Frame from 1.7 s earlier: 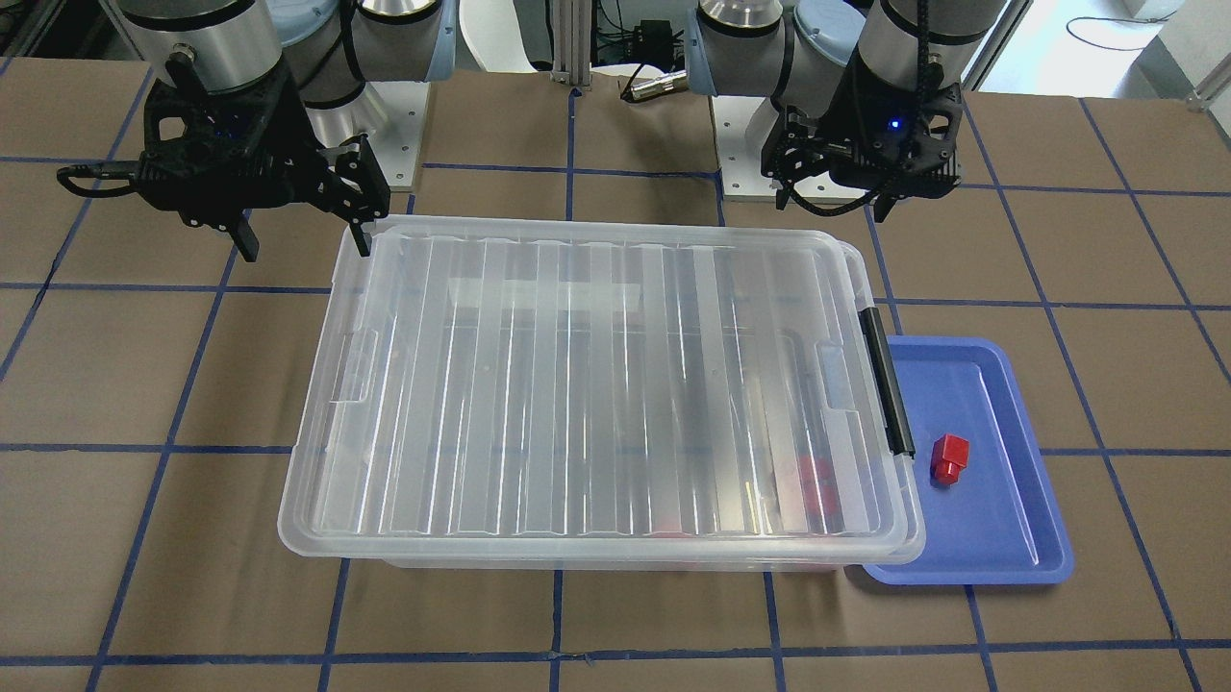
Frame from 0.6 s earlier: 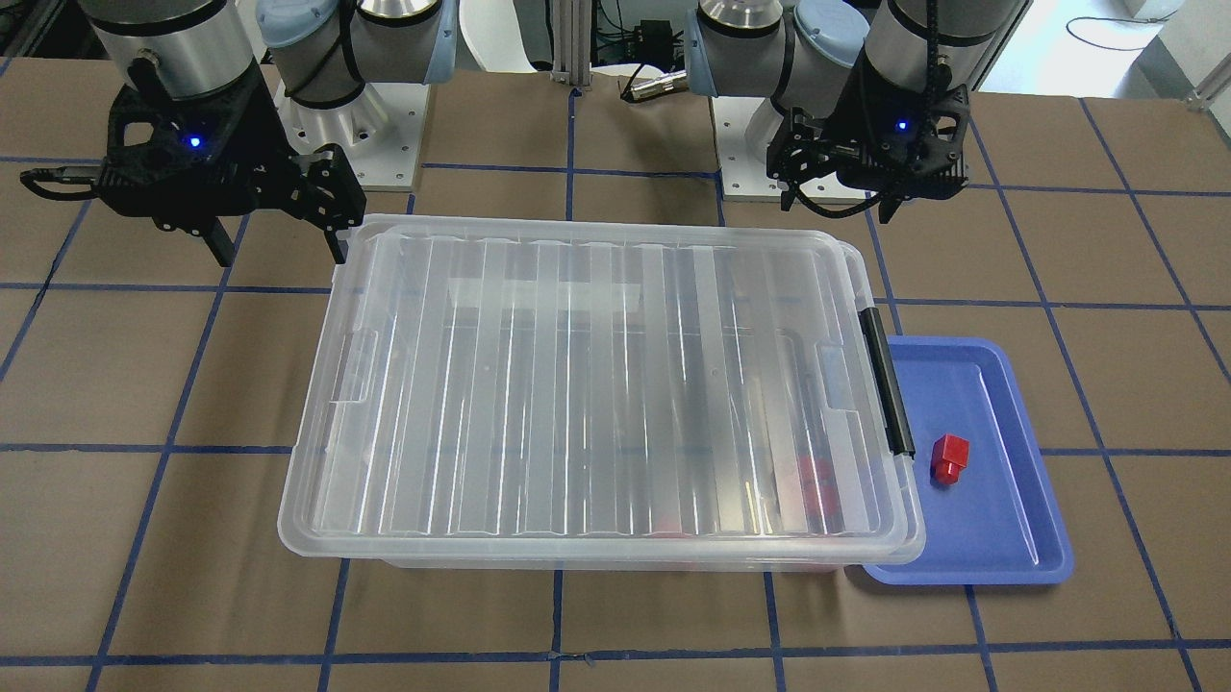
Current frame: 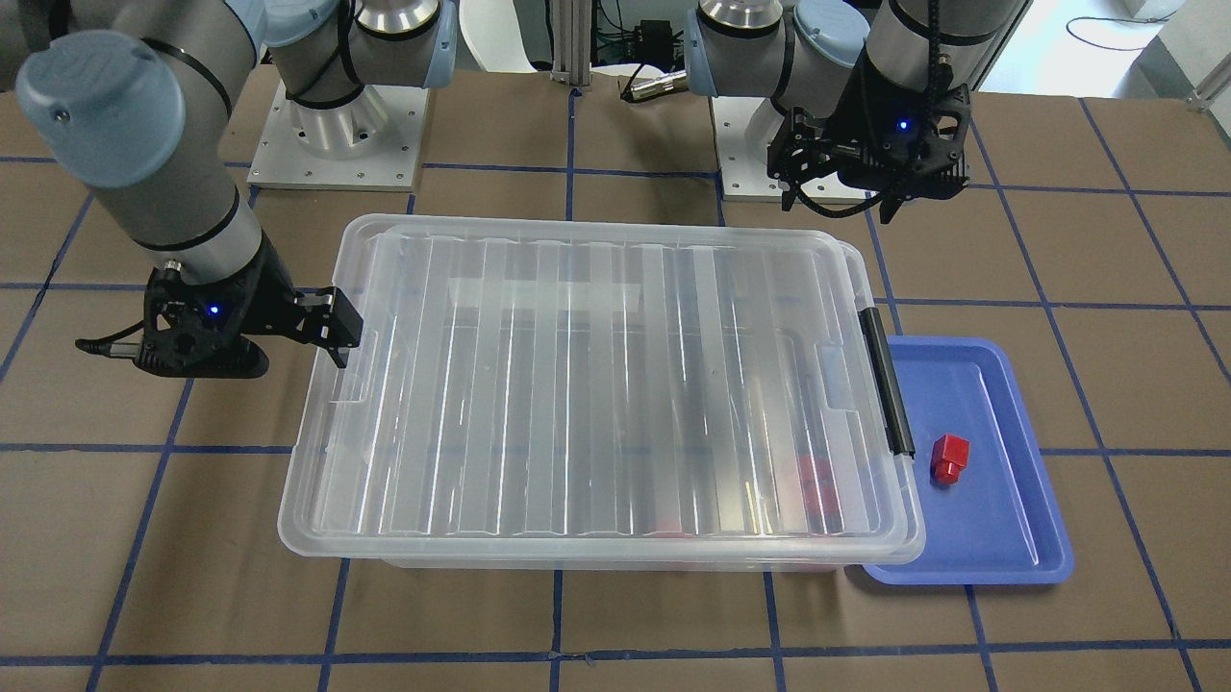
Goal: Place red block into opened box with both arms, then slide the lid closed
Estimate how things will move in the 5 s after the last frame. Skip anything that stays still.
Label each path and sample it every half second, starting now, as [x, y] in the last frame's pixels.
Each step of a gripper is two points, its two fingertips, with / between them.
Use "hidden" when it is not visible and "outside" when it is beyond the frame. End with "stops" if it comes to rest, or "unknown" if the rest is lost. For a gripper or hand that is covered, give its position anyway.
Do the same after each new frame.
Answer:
clear plastic lid: [600, 384] [589, 384] [577, 384] [543, 383] [483, 379] [424, 376] [391, 373] [375, 371] stops
red block: [950, 457] [950, 457] [950, 457] [950, 457] [950, 457] [950, 457] [950, 457] [950, 457] [950, 457] [970, 459] [1003, 462]
robot's left gripper: [875, 222]/[786, 210] [877, 223]/[788, 211] [906, 237]/[817, 228] [998, 265]/[914, 259] [1059, 325]/[977, 313] [1056, 395]/[979, 375] [1026, 437]/[955, 417] [998, 462]/[933, 441] [987, 469]/[924, 448] [980, 469]/[923, 450] [966, 470]/[942, 462]
robot's right gripper: [340, 354]/[251, 353] [348, 378]/[262, 380] [320, 389]/[234, 392] [255, 393]/[166, 396] [190, 386]/[99, 391] [145, 377]/[50, 383] [124, 370]/[26, 380] [104, 364]/[5, 374] [99, 365]/outside [70, 323]/outside [37, 233]/outside

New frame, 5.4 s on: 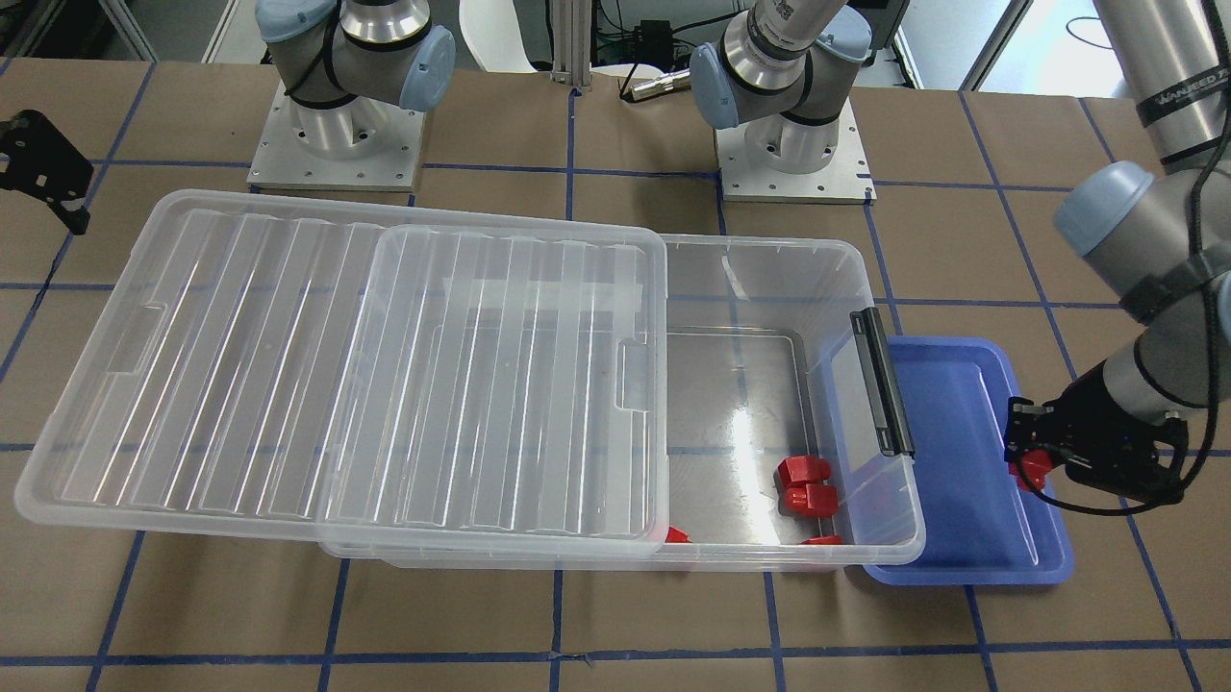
red block: [1033, 465] [995, 424] [946, 398] [872, 404] [798, 410] [760, 419] [752, 428] [744, 438] stops
robot's left gripper: [1018, 472]/[990, 464] [1058, 432]/[1025, 423] [941, 394]/[907, 389] [813, 386]/[784, 385] [775, 403]/[747, 402] [762, 413]/[736, 412] [755, 423]/[730, 422] [750, 429]/[726, 427] [774, 430]/[713, 427] [801, 430]/[729, 427] [841, 389]/[758, 385]
robot's right gripper: [79, 227]/outside [232, 250]/[122, 238] [287, 268]/[181, 259] [292, 270]/[187, 262] [289, 269]/[183, 261] [287, 269]/[180, 261] [287, 269]/[181, 261] [288, 269]/[182, 261] [287, 269]/[181, 261] [277, 268]/[170, 262] [212, 262]/[99, 260]

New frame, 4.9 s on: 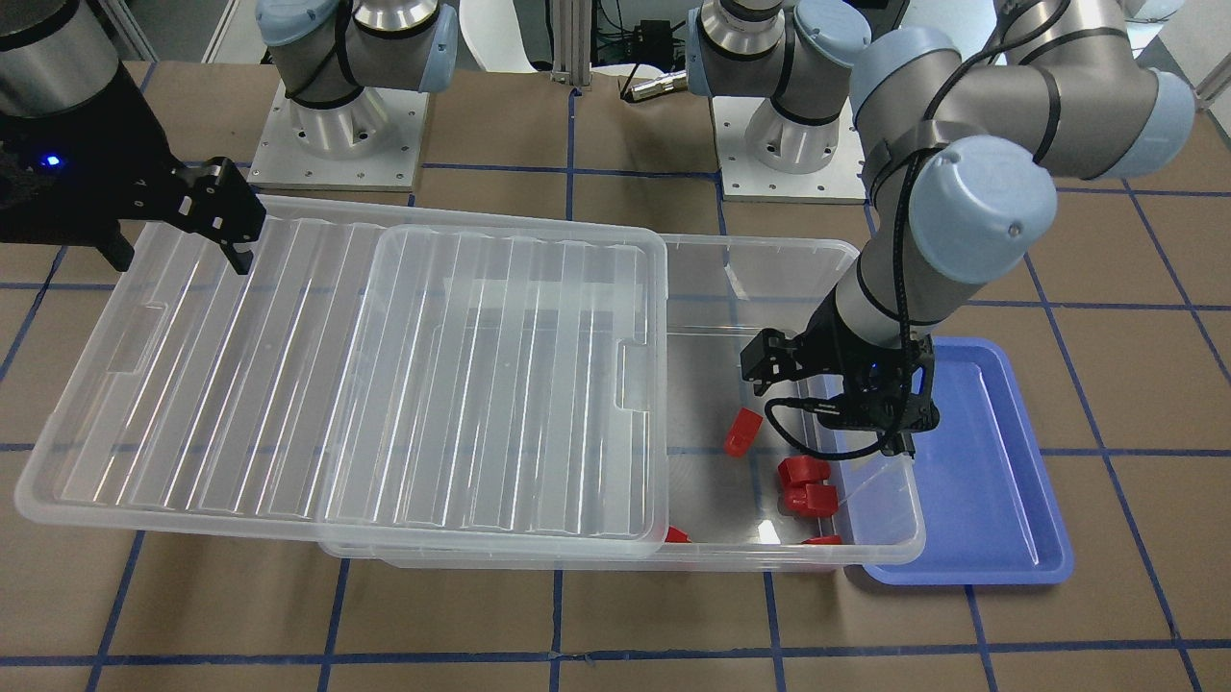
clear plastic lid: [375, 371] [375, 371] [375, 371] [377, 371] [388, 373] [399, 374] [433, 377] [499, 381] [548, 382] [575, 383] [587, 384]
robot's left gripper: [832, 404]/[752, 400] [870, 320]/[782, 316] [890, 259]/[801, 258] [881, 247]/[794, 246] [883, 241]/[795, 240] [886, 234]/[797, 233] stops
robot's right gripper: [240, 266]/[130, 262] [76, 246]/outside outside [23, 289]/outside [69, 315]/outside [93, 325]/[9, 324] [154, 343]/[70, 340] [219, 356]/[135, 353] [265, 367]/[180, 366] [307, 379]/[221, 382] [297, 380]/[207, 383]

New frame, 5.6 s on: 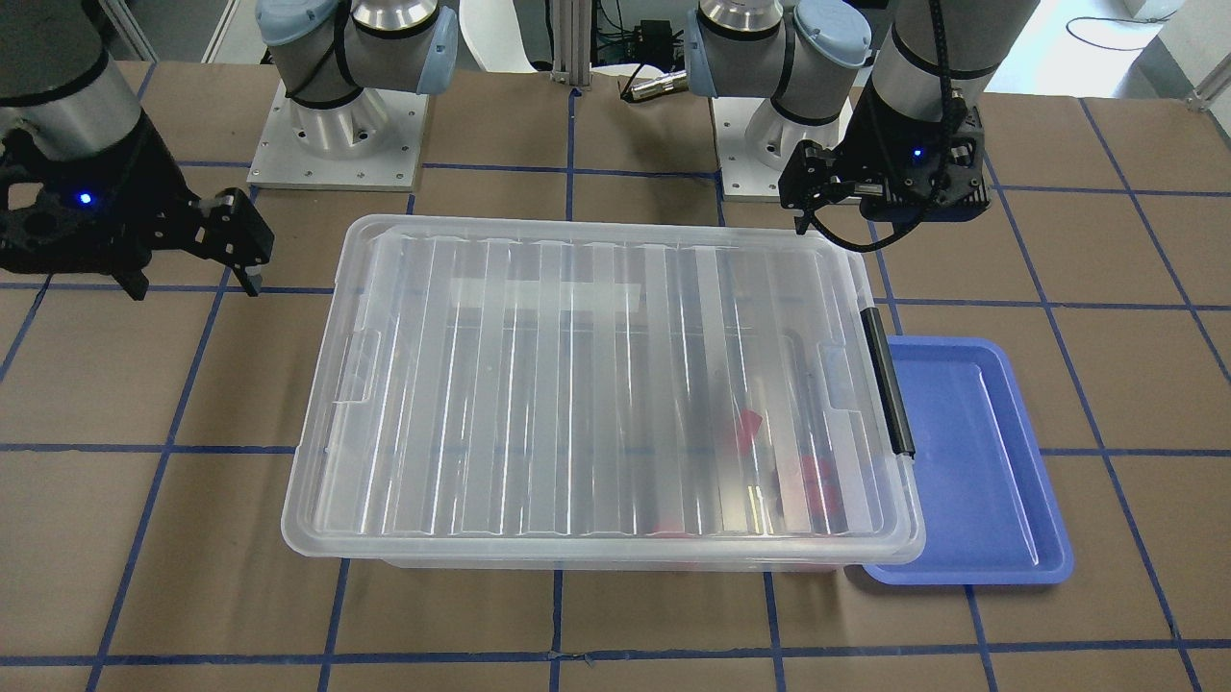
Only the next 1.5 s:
robot's right gripper: [255, 295]/[152, 297] [276, 246]/[172, 245] [358, 243]/[257, 244] [361, 246]/[260, 245]

